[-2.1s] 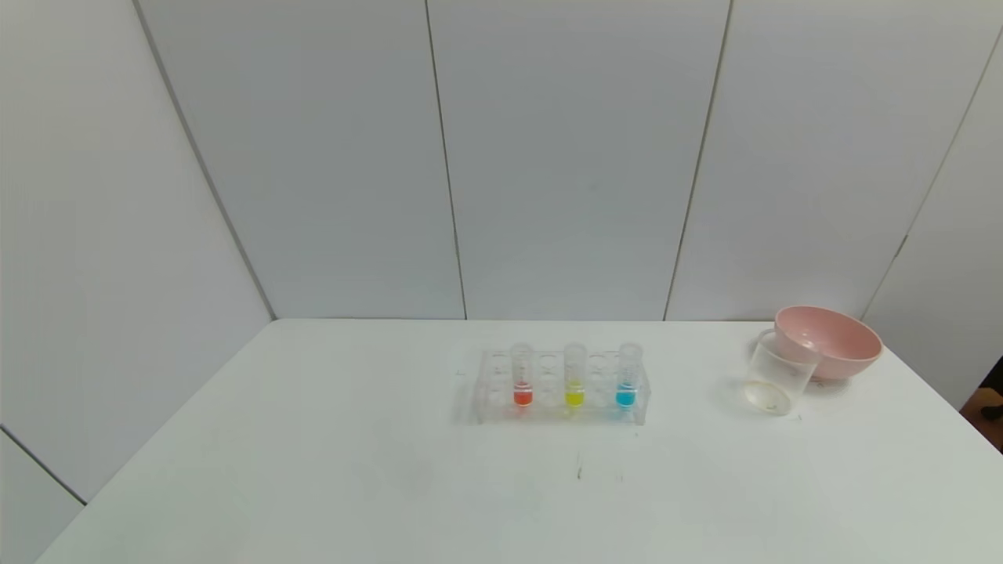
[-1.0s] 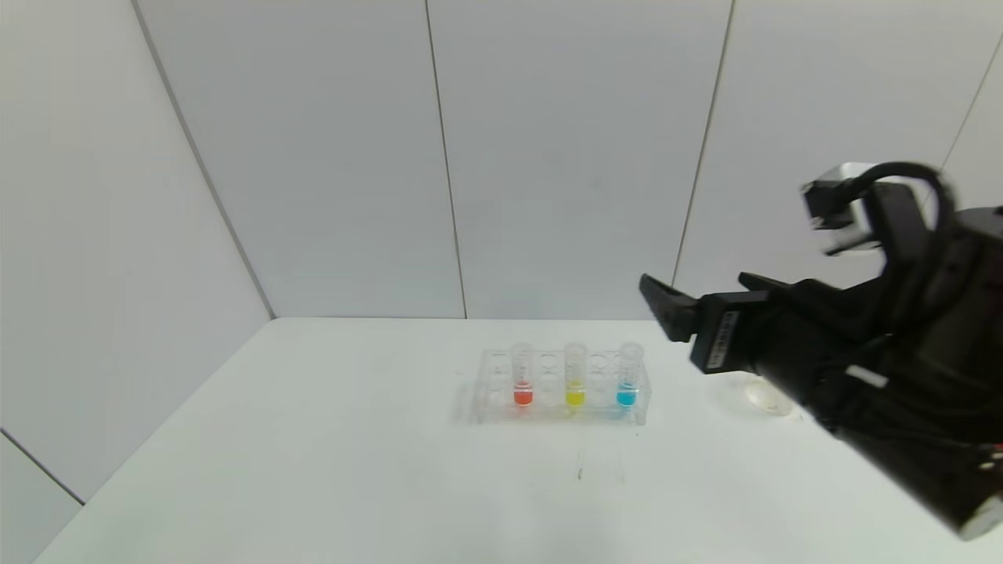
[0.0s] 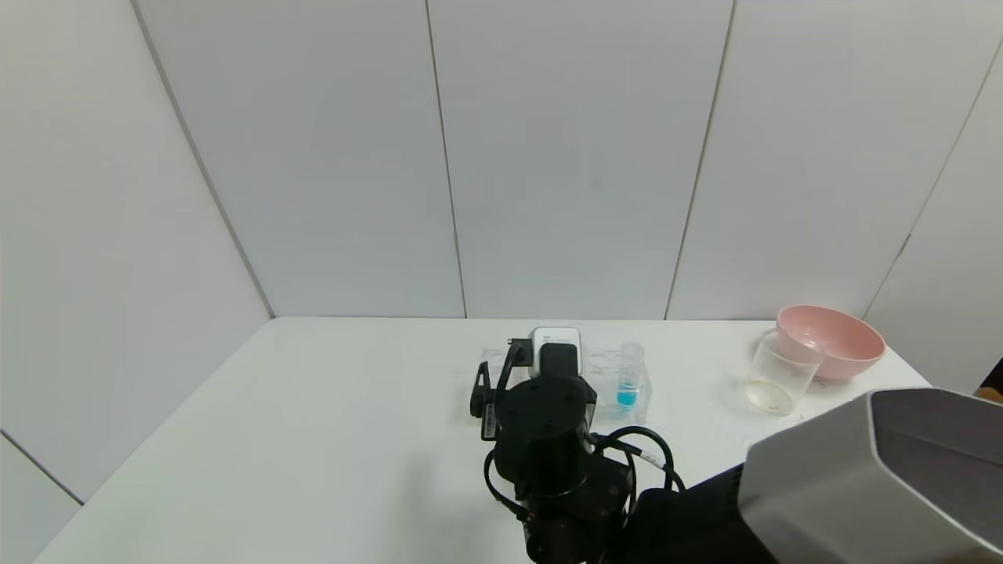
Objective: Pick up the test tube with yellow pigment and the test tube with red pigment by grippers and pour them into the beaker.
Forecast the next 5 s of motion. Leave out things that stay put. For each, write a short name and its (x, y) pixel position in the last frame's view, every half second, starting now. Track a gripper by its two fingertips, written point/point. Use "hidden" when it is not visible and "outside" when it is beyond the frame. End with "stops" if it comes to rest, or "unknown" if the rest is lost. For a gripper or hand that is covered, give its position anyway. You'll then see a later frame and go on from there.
test tube with red pigment: hidden hidden hidden hidden hidden (547, 302) (640, 265) (795, 252) (893, 259) (880, 282) (868, 287)
robot's right gripper: (490, 366)/(568, 368) (490, 361)/(558, 362) (491, 362)/(551, 363) (510, 359)/(531, 359) (514, 344)/(533, 344) (518, 290)/(539, 291) (618, 234)/(639, 235) (793, 227)/(813, 227) (883, 245)/(900, 238) (851, 279)/(866, 264) (830, 290)/(842, 273)

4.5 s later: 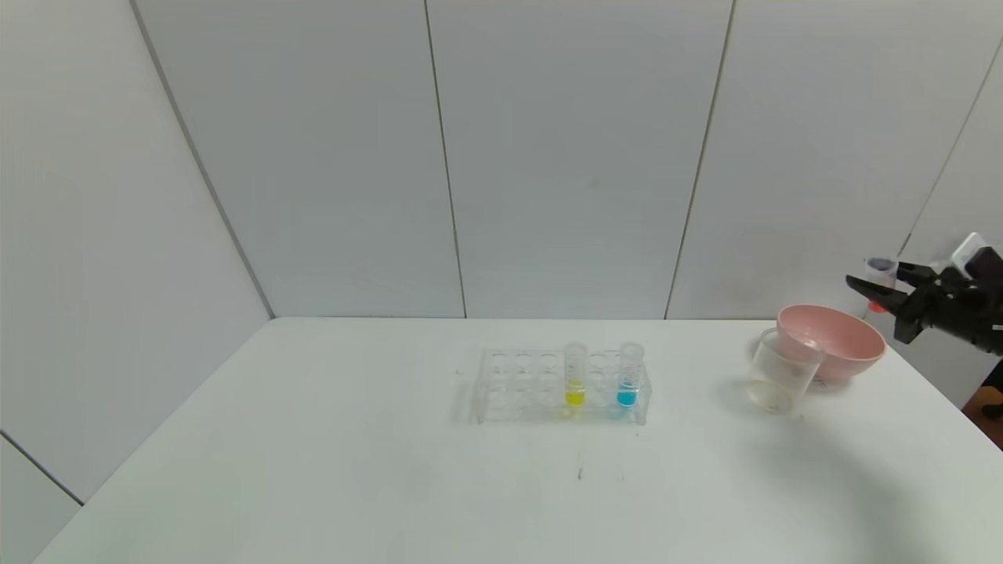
test tube with red pigment: (879, 284) (867, 287) (854, 291) (859, 293) (853, 293) (847, 291) (848, 290) (850, 287) (845, 261) (840, 267) (837, 302)
robot's right gripper: (848, 280)/(863, 265) (828, 290)/(841, 273) (832, 296)/(842, 278) (834, 295)/(842, 277) (827, 293)/(834, 275) (826, 290)/(832, 272) (828, 289)/(833, 271) (830, 285)/(835, 267) (813, 264)/(826, 247) (831, 253)/(849, 250) (835, 275)/(852, 274)

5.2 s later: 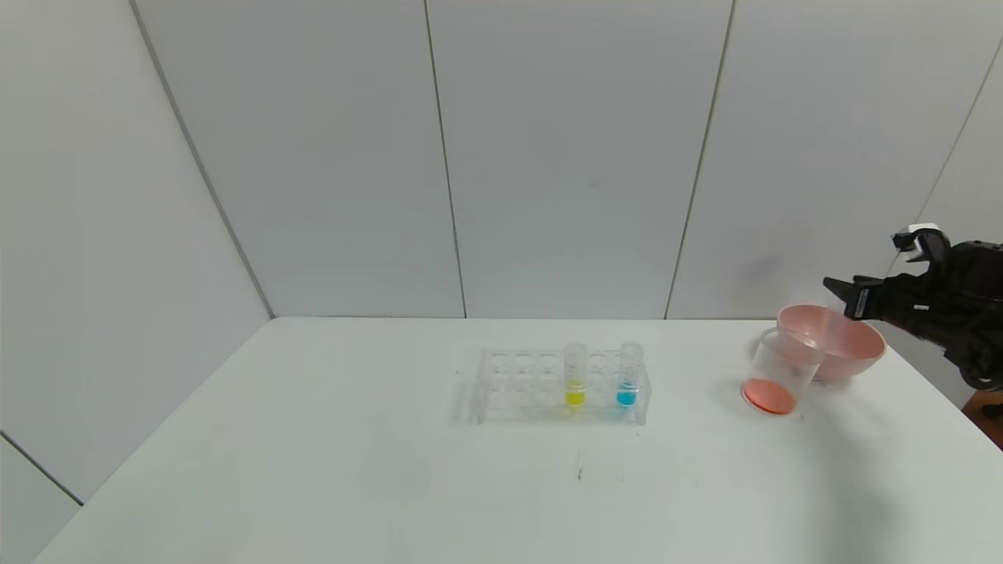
test tube with red pigment: (835, 316) (830, 329) (825, 341) (824, 343) hidden (824, 343) (824, 343) (824, 343) (824, 343) (824, 343) hidden
test tube with yellow pigment: (575, 378) (575, 378) (575, 378) (575, 378) (575, 378) (575, 378) (575, 378) (575, 378) (576, 373) (584, 343) (634, 273)
robot's right gripper: (826, 282)/(854, 280) (821, 275)/(867, 273) (827, 239)/(885, 235) (724, 247)/(796, 254) (633, 320)/(716, 324) (571, 375)/(647, 372) (551, 376)/(620, 373) (551, 376)/(599, 373) (570, 368)/(587, 367) (575, 345)/(592, 344) (603, 260)/(622, 259)

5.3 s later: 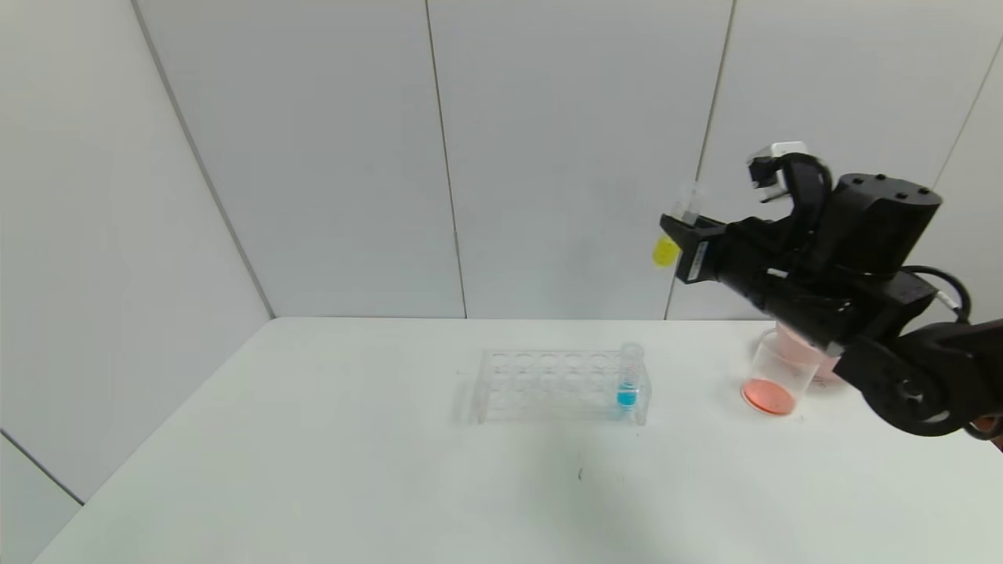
test tube with yellow pigment: (679, 224) (835, 218) (901, 238) (881, 255) (860, 272) (847, 284) stops
robot's right gripper: (674, 220)/(692, 218) (827, 214)/(842, 210) (881, 244)/(896, 232) (860, 279)/(873, 264) (842, 292)/(851, 275) (833, 293)/(842, 276) stops

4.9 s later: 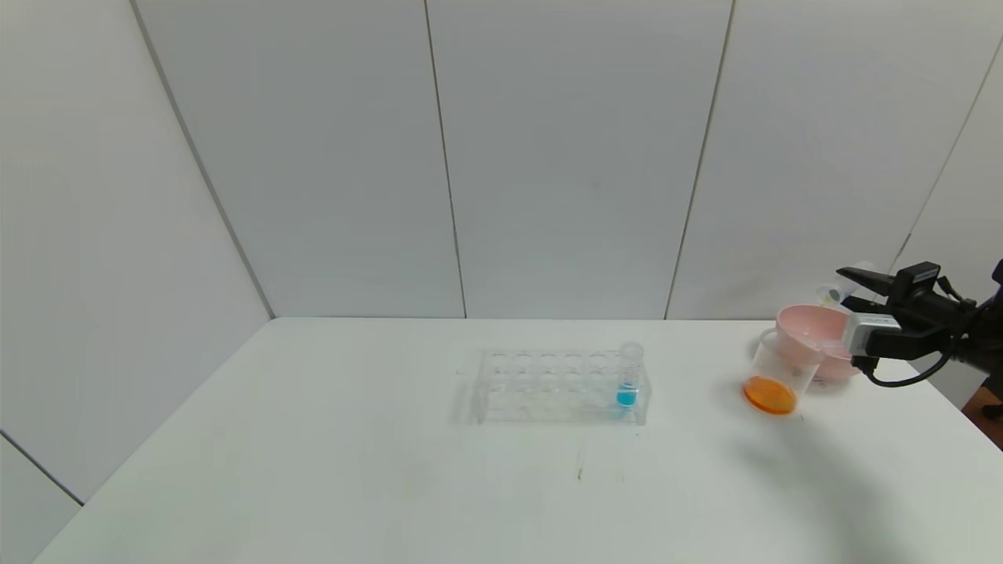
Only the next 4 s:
test tube with yellow pigment: (849, 284) (853, 280) (863, 252) (859, 308) (849, 344) (838, 346) stops
robot's right gripper: (836, 291)/(841, 275) (840, 284)/(846, 268) (844, 263)/(860, 255) (854, 295)/(869, 294) (843, 314)/(879, 309) (866, 270)/(921, 264) outside outside outside

